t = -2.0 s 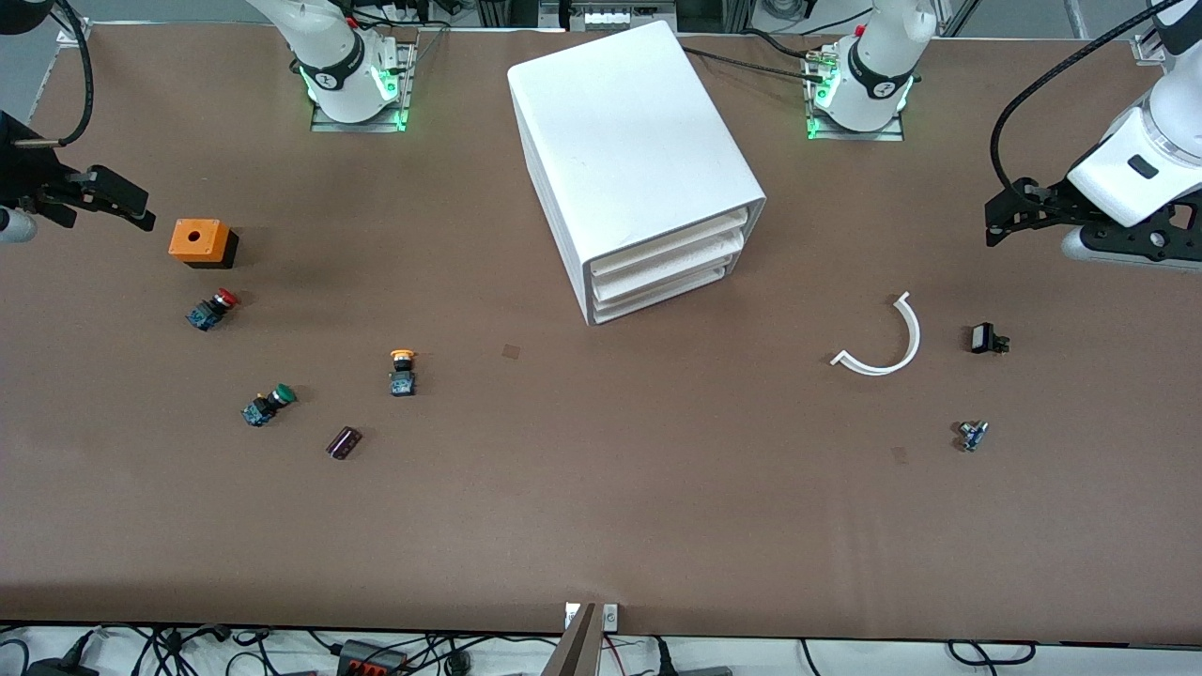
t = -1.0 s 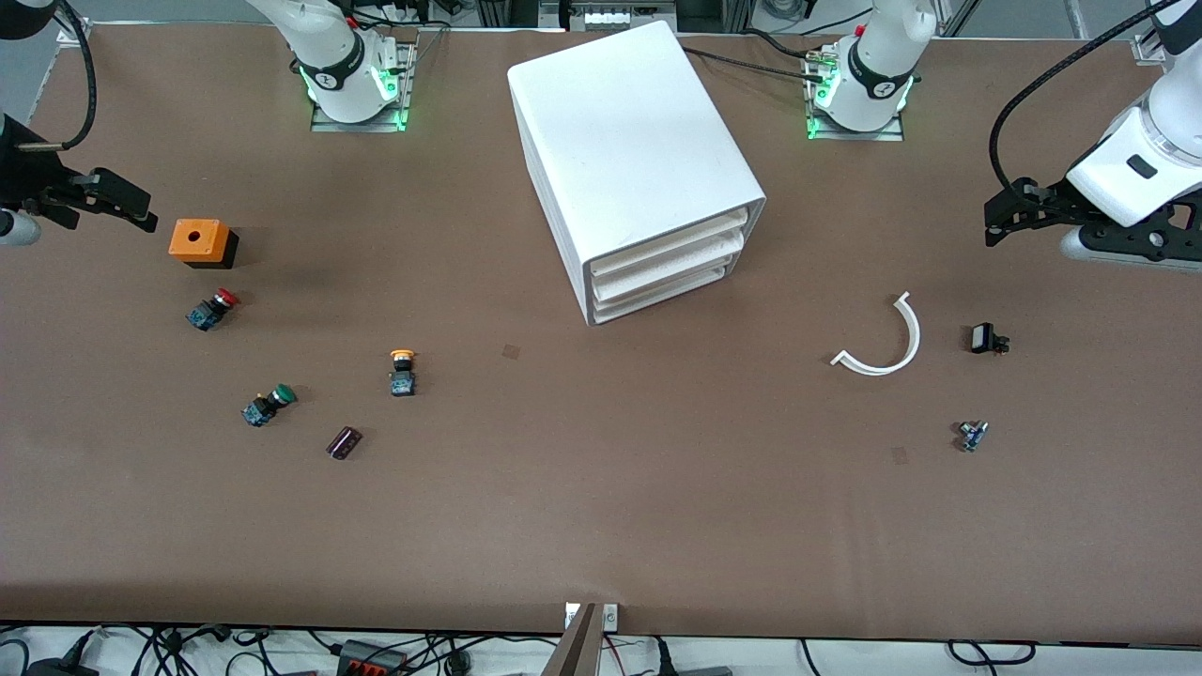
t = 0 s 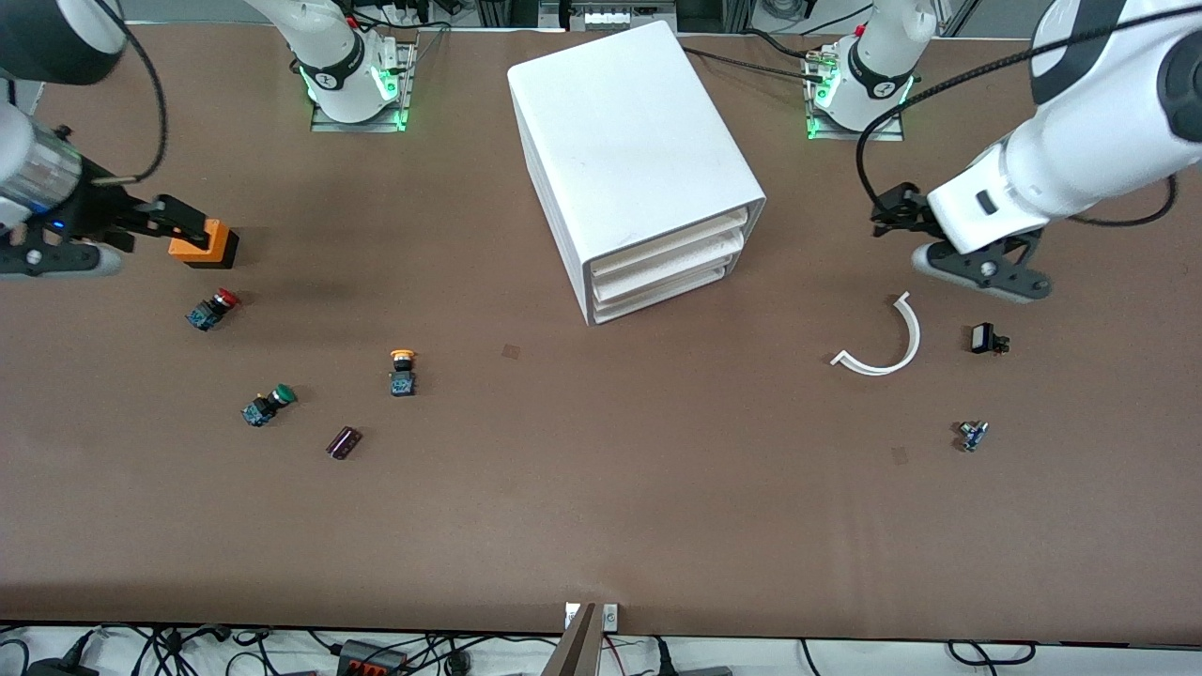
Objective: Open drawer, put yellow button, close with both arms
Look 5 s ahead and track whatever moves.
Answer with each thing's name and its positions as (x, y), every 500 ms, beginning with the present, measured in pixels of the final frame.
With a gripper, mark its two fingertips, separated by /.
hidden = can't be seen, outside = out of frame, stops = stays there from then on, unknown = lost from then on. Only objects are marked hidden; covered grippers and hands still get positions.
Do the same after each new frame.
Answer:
yellow push button: (402, 372) (402, 372) (402, 372) (402, 372) (402, 372) (404, 372) (406, 377) (442, 364) (523, 333) (606, 315) (655, 297)
white drawer: (648, 184) (648, 184) (648, 184) (648, 184) (648, 184) (648, 184) (648, 184) (665, 222) (680, 256) stops
robot's left gripper: (877, 231)/(943, 251) (698, 239)/(739, 269) (702, 264)/(723, 301) (706, 255)/(715, 288) (696, 234)/(698, 255) (694, 233)/(695, 242) (695, 234)/(695, 239) (718, 269)/(719, 274) (736, 308)/(737, 313) (750, 315)/(756, 332) (803, 320)/(838, 338)
robot's right gripper: (133, 246)/(203, 244) (273, 320)/(333, 312) (342, 357)/(394, 350) (357, 378)/(406, 371) (371, 379)/(420, 373) (389, 385)/(415, 382) (394, 394)/(417, 390) (432, 382)/(458, 376) (512, 351)/(541, 345) (599, 326)/(628, 318) (662, 299)/(689, 291)

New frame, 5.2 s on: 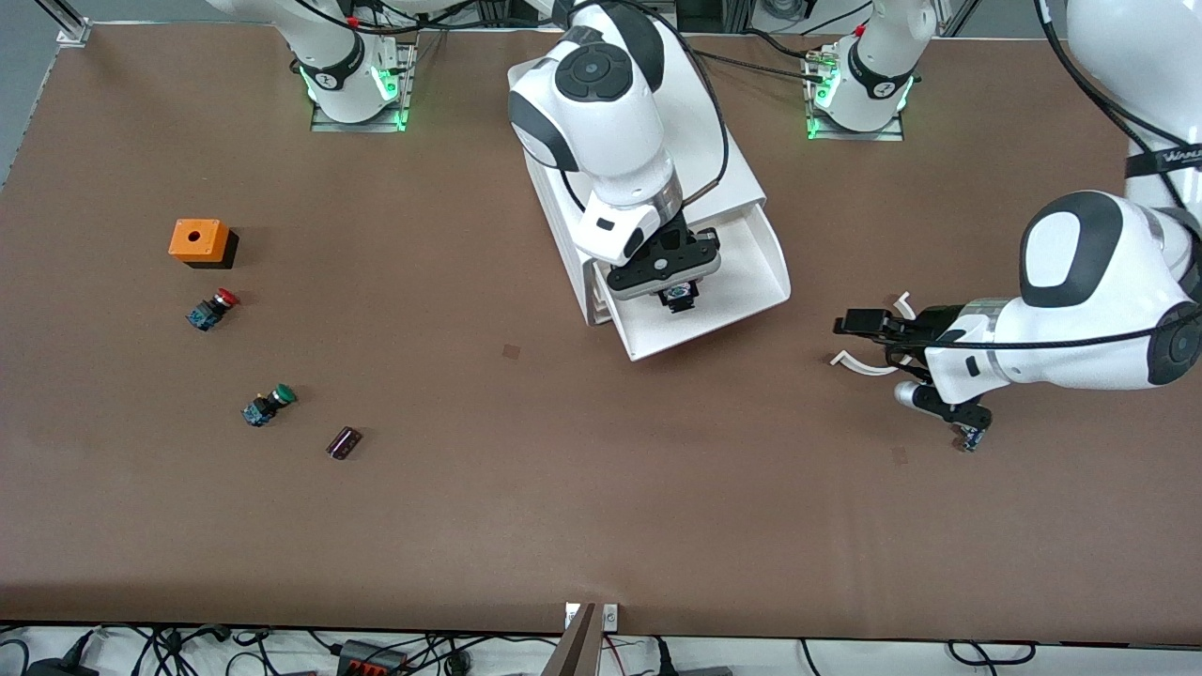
yellow push button: (676, 289) (686, 292) (686, 293) (686, 293) (686, 293) (686, 293) (686, 293) (682, 289) (665, 256) (654, 234) hidden
white drawer: (684, 263) (684, 263) (684, 263) (684, 263) (684, 263) (684, 263) (684, 263) (681, 259) (665, 226) (656, 203) (650, 188)
robot's left gripper: (838, 327)/(885, 346) (896, 353)/(957, 372) (926, 386)/(988, 393) (920, 388)/(982, 393) (861, 388)/(921, 378) (750, 378)/(809, 364) (719, 375)/(773, 358) (684, 345)/(737, 330) (663, 309)/(716, 294) (650, 287)/(702, 273) (641, 277)/(694, 263)
robot's right gripper: (665, 302)/(692, 294) (673, 304)/(699, 296) (662, 312)/(710, 298) (631, 300)/(696, 284) (508, 336)/(578, 328) (364, 369)/(431, 368) (242, 376)/(308, 382) (103, 345)/(170, 360) (37, 296)/(110, 306) (55, 286)/(130, 293) (57, 288)/(131, 294)

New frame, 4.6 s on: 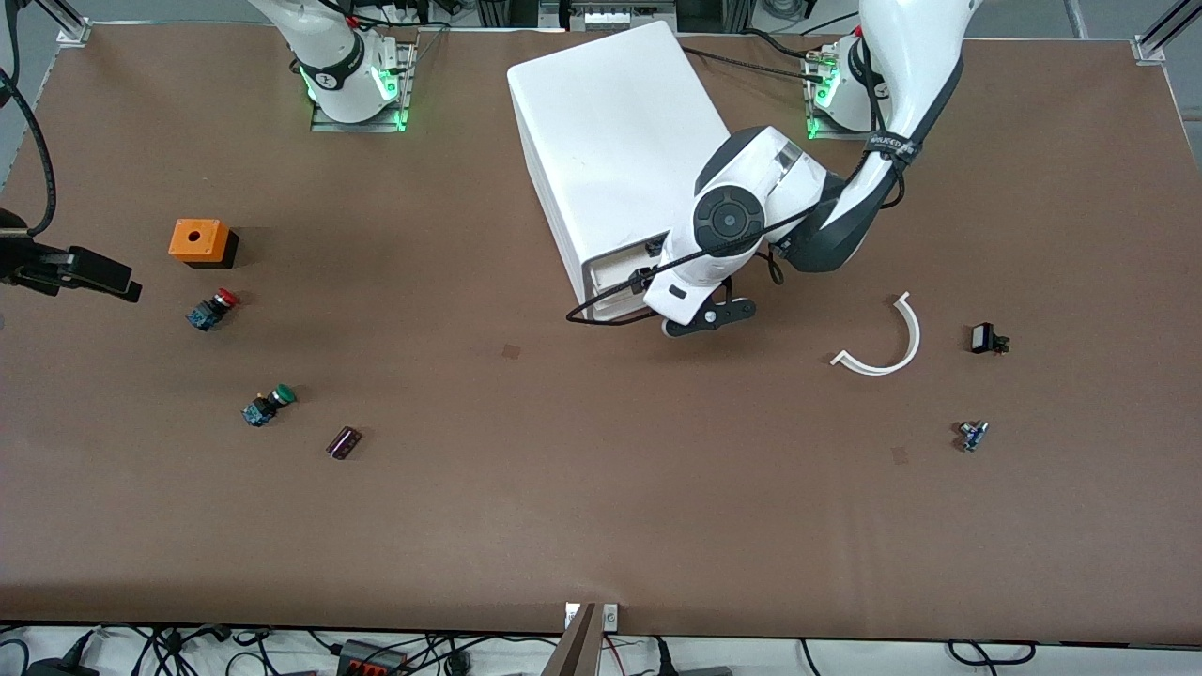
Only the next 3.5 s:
robot's left gripper: (647, 284)/(700, 270) (639, 275)/(691, 261) (664, 295)/(717, 279) (770, 334)/(831, 323) (908, 327)/(980, 325) (990, 262)/(1068, 266) (982, 239)/(1058, 243) (979, 238)/(1055, 243)
robot's right gripper: (61, 288)/(135, 294) (55, 288)/(129, 294) (53, 287)/(127, 294) (53, 290)/(128, 297) (56, 291)/(131, 297) (79, 273)/(151, 278) (75, 265)/(148, 269) (76, 266)/(150, 267)

